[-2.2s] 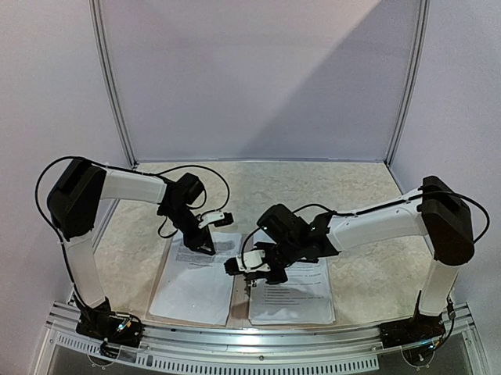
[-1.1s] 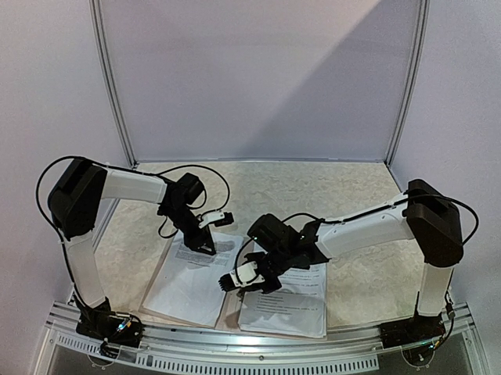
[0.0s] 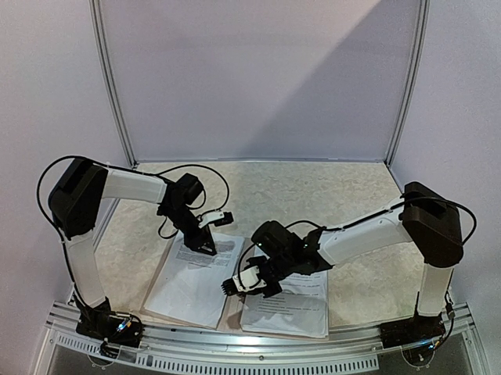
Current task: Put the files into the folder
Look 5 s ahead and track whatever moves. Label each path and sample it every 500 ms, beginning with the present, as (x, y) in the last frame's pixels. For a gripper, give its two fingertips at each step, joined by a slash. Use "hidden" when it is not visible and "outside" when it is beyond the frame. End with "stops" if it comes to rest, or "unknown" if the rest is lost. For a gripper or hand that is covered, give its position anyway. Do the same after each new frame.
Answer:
open brown folder with metal clip: (240, 284) (240, 284) (240, 284) (241, 284) (243, 285) (243, 284) (244, 284) (245, 284) (246, 284) (248, 284) (251, 285)
stack of printed white papers: (287, 288) (287, 287) (287, 287) (290, 285) (292, 284) (293, 284) (294, 284) (295, 284) (296, 284) (298, 284) (300, 283)
robot's left gripper: (212, 247)/(214, 254) (211, 246)/(213, 253) (210, 245)/(212, 252) (209, 247)/(211, 254) (206, 251)/(207, 259) (246, 255)/(235, 267) (258, 277)/(242, 289) (258, 281)/(250, 288) (258, 281)/(250, 288) (260, 279)/(247, 289) (262, 276)/(255, 282)
robot's right gripper: (243, 296)/(240, 289) (245, 299)/(241, 293) (245, 300)/(242, 294) (247, 301)/(244, 295) (251, 302)/(247, 296) (253, 301)/(249, 295) (255, 301)/(250, 295) stops

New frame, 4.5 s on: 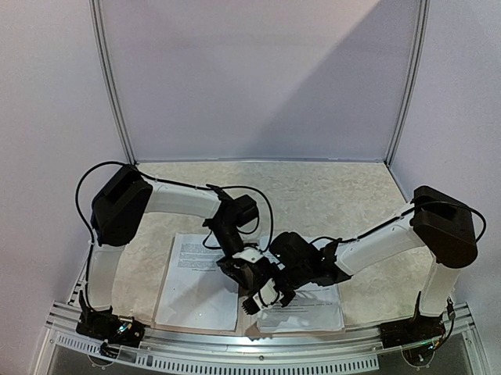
open brown folder with metal clip: (248, 284) (251, 285) (254, 286) (257, 284) (258, 282) (258, 280) (258, 280) (257, 280) (253, 275) (246, 265) (242, 260)
stack of printed white papers: (297, 284) (300, 283) (303, 282) (306, 278) (305, 273) (303, 268) (303, 268) (302, 267) (293, 255) (280, 239) (273, 230)
robot's left gripper: (260, 279)/(247, 289) (262, 276)/(255, 282) (262, 275)/(256, 282) (263, 275)/(258, 281) (263, 273)/(257, 280) (267, 259)/(259, 270) (246, 202)/(245, 213) (210, 217)/(212, 226) (201, 227)/(203, 235) (195, 239)/(196, 247) (175, 231)/(178, 241)
robot's right gripper: (257, 300)/(253, 294) (258, 299)/(254, 293) (258, 303)/(253, 295) (252, 307)/(246, 297) (260, 293)/(259, 276) (301, 246)/(312, 243) (344, 300)/(348, 300) (347, 315)/(347, 315) (340, 289)/(340, 289) (327, 250)/(328, 250) (320, 238)/(326, 236)

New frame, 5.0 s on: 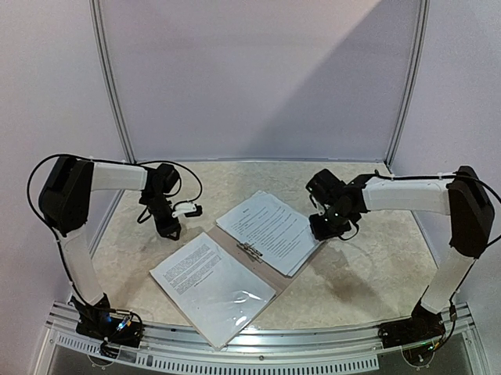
robot's left gripper: (174, 229)/(177, 239) (215, 209)/(216, 220) (222, 227)/(224, 237) (222, 229)/(224, 240) (223, 230)/(224, 240) (235, 233)/(233, 244) (238, 240)/(236, 250) (239, 239)/(238, 249) (240, 237)/(240, 247) stops
robot's right gripper: (316, 235)/(323, 233) (258, 239)/(267, 241) (251, 241)/(257, 243) (252, 247)/(254, 248) (258, 254)/(259, 254) (260, 256)/(261, 257) (262, 257)/(263, 257) (261, 258)/(262, 259) (261, 259)/(262, 259) (261, 258)/(261, 258) (260, 254)/(261, 254)

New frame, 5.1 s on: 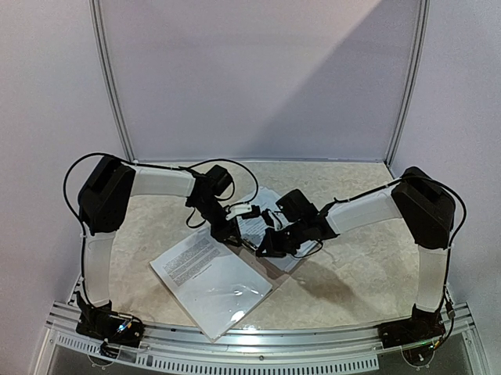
open brown folder with metal clip: (239, 255) (239, 255) (239, 255) (239, 255) (239, 254) (241, 252) (243, 251) (243, 250) (245, 250) stops
stack of printed white papers: (272, 227) (272, 227) (272, 227) (272, 226) (271, 225) (268, 220) (268, 219) stops
robot's left gripper: (239, 236)/(240, 245) (239, 237)/(240, 246) (240, 237)/(240, 246) (238, 235)/(239, 244) (236, 237)/(237, 246) (237, 236)/(237, 245) (240, 227)/(239, 237) (257, 237)/(252, 246) (258, 240)/(256, 243) stops
robot's right gripper: (260, 254)/(261, 254) (259, 253)/(260, 254) (261, 255)/(261, 255) (258, 254)/(260, 254) (258, 251)/(259, 251) (263, 249)/(264, 250) (265, 248)/(266, 249) (265, 248)/(266, 249) (266, 246)/(267, 247) (267, 244)/(269, 246) (274, 245)/(277, 248)

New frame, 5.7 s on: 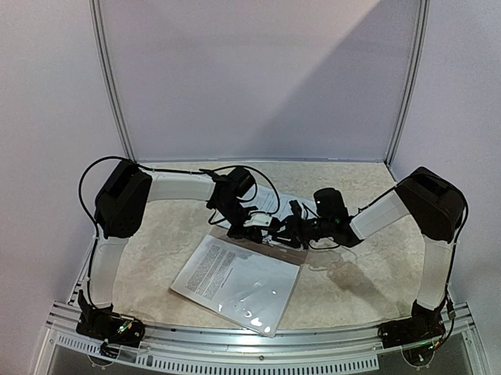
open brown folder with metal clip: (250, 250) (249, 250) (249, 249) (248, 247) (248, 245) (248, 242) (247, 241) (245, 241) (244, 240) (243, 242) (243, 250)
stack of printed white papers: (265, 215) (265, 215) (264, 214) (262, 213) (258, 211) (254, 209) (249, 208) (244, 207) (248, 206) (250, 208) (252, 214)
robot's left gripper: (260, 240)/(259, 242) (260, 240)/(259, 242) (259, 238)/(257, 243) (256, 228)/(253, 238) (235, 245)/(233, 252) (236, 246)/(234, 253) (239, 245)/(236, 254) (250, 225)/(249, 235) (251, 229)/(251, 233) (252, 233)/(252, 236) (252, 241)/(252, 244)
robot's right gripper: (270, 232)/(273, 237) (269, 234)/(271, 236) (269, 237)/(269, 238) (268, 238)/(268, 238) (268, 237)/(268, 237) (266, 233)/(267, 233) (265, 232)/(265, 233) (264, 231)/(264, 231) (263, 231)/(264, 231) (263, 238)/(264, 239) (263, 248)/(264, 249)

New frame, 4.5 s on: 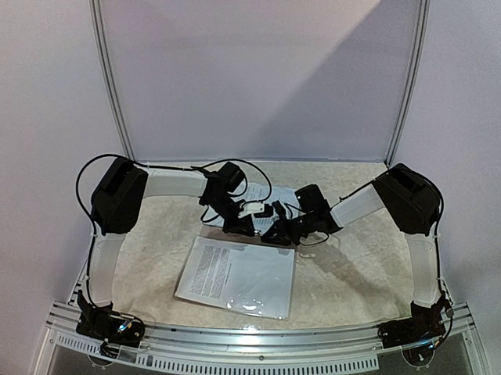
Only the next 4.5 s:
open brown folder with metal clip: (243, 242) (243, 251) (243, 253) stops
stack of printed white papers: (250, 208) (252, 215) (254, 217) stops
robot's left gripper: (252, 234)/(252, 237) (252, 241)/(252, 244) stops
robot's right gripper: (263, 240)/(264, 241) (263, 248)/(265, 249) (263, 235)/(266, 240) (257, 228)/(260, 234) (255, 230)/(257, 233) (254, 229)/(256, 233) (256, 230)/(259, 235) (253, 233)/(255, 236) stops

